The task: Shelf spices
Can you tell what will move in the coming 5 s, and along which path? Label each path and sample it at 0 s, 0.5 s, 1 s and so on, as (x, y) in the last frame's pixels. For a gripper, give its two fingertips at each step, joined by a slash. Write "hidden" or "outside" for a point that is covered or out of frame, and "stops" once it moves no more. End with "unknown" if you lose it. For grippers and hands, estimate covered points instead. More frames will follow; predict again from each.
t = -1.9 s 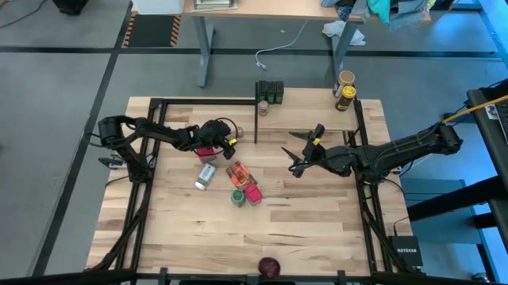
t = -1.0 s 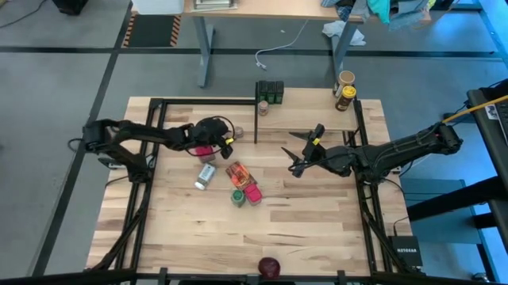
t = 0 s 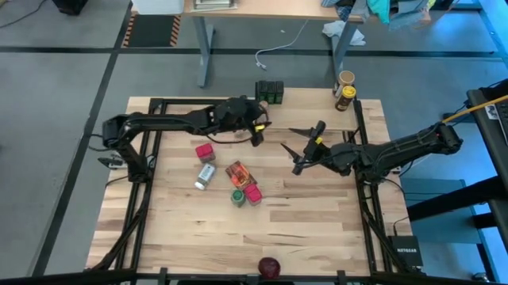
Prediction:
small clear-lid spice jar: (262, 118) (277, 111) (276, 109) stops
robot's left gripper: (267, 113)/(270, 121) (280, 103)/(284, 111) (276, 100)/(280, 108) (276, 99)/(281, 108) (277, 93)/(282, 103) (261, 101)/(265, 113) (222, 109)/(226, 120) (219, 117)/(223, 128) stops
robot's right gripper: (281, 143)/(289, 129) (281, 145)/(288, 130) (281, 145)/(288, 130) (281, 145)/(288, 130) (281, 145)/(288, 131) (281, 147)/(288, 132) (274, 126)/(280, 118) (279, 116)/(280, 115) stops

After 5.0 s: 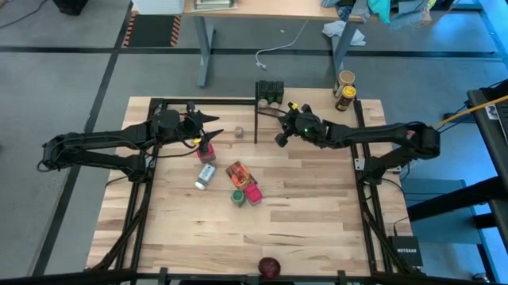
robot's left gripper: (219, 118)/(223, 129) (219, 119)/(223, 130) (219, 119)/(223, 130) (231, 119)/(235, 128) (235, 116)/(240, 125) (238, 124)/(242, 132) (242, 123)/(245, 131) (242, 127)/(243, 129) (242, 126)/(242, 126) (243, 126)/(244, 130) (243, 124)/(246, 132)
robot's right gripper: (277, 119)/(278, 118) (276, 112)/(277, 111) (276, 120)/(277, 119) (277, 142)/(278, 140) stops

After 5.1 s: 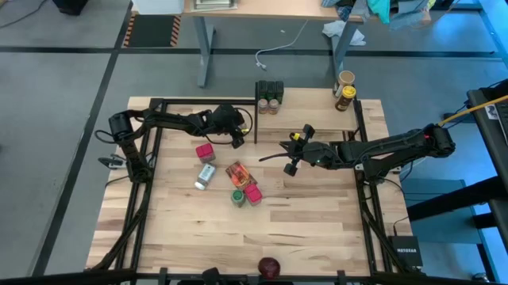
small clear-lid spice jar: (241, 130) (241, 128) (240, 126) (239, 126) (239, 126) (239, 127) (238, 132) (240, 137) (258, 130) (267, 115) (265, 113)
robot's left gripper: (242, 122)/(246, 130) (241, 117)/(245, 125) (238, 118)/(242, 126) (240, 120)/(244, 127) (240, 120)/(244, 127) (240, 121)/(244, 129) (239, 129)/(242, 137) (244, 135)/(246, 145) (265, 127)/(267, 137) (267, 111)/(270, 120) (265, 110)/(268, 119)
robot's right gripper: (280, 144)/(281, 142) (280, 144)/(281, 142) (280, 144)/(281, 142) (280, 144)/(280, 142) (280, 144)/(281, 142) (280, 144)/(281, 143) (280, 144)/(281, 143) (280, 144)/(281, 143) (284, 143)/(285, 141) (292, 143)/(293, 142) (290, 144)/(291, 142)

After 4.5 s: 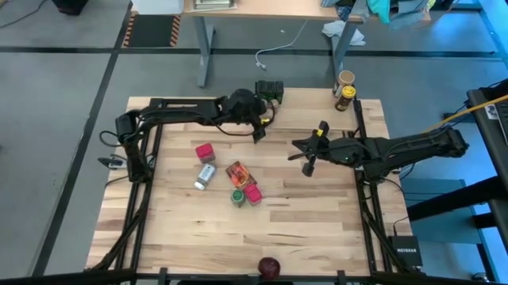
robot's left gripper: (268, 111)/(271, 121) (265, 110)/(268, 119) (264, 110)/(268, 120) (260, 103)/(265, 115) (252, 97)/(256, 110) (223, 119)/(227, 132) (212, 126)/(216, 139) stops
robot's right gripper: (292, 143)/(293, 141) (290, 144)/(291, 142) (290, 144)/(291, 142) (290, 144)/(291, 142) (287, 145)/(287, 143) (269, 133)/(270, 132) (262, 141)/(262, 139) (260, 141)/(261, 139) (255, 159)/(257, 152) (244, 164)/(246, 153) (245, 171)/(246, 159)

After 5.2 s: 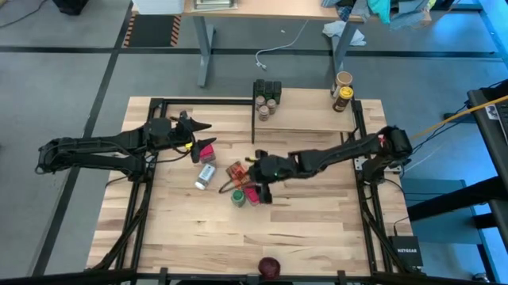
green-lid spice bottle: (238, 198) (238, 198) (238, 198) (237, 195) (240, 181) (264, 145) (287, 110) (293, 100) (293, 98) (292, 96) (290, 93)
robot's right gripper: (245, 187)/(244, 174) (238, 203)/(236, 186) (235, 203)/(232, 187) (232, 199)/(231, 188) (231, 190)/(231, 178) (254, 145)/(258, 133) (285, 104)/(292, 95) (289, 93)/(297, 86) (288, 96)/(295, 88) (286, 94)/(293, 87) (284, 86)/(291, 80)

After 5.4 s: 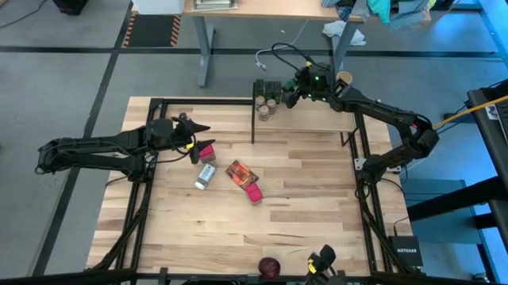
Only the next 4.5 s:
robot's left gripper: (210, 128)/(215, 139) (210, 128)/(215, 140) (210, 128)/(215, 140) (210, 128)/(215, 140) (209, 131)/(214, 143) (206, 140)/(211, 151) (199, 140)/(205, 150) (200, 145)/(205, 155) (201, 146)/(206, 155) (208, 146)/(211, 154)
robot's right gripper: (282, 87)/(289, 81) (281, 87)/(290, 79) (286, 91)/(294, 81) (267, 156)/(268, 140) (258, 180)/(258, 165) (254, 177)/(255, 162) (253, 179)/(255, 164) (255, 179)/(256, 164) (254, 178)/(256, 163) (249, 166)/(253, 151)

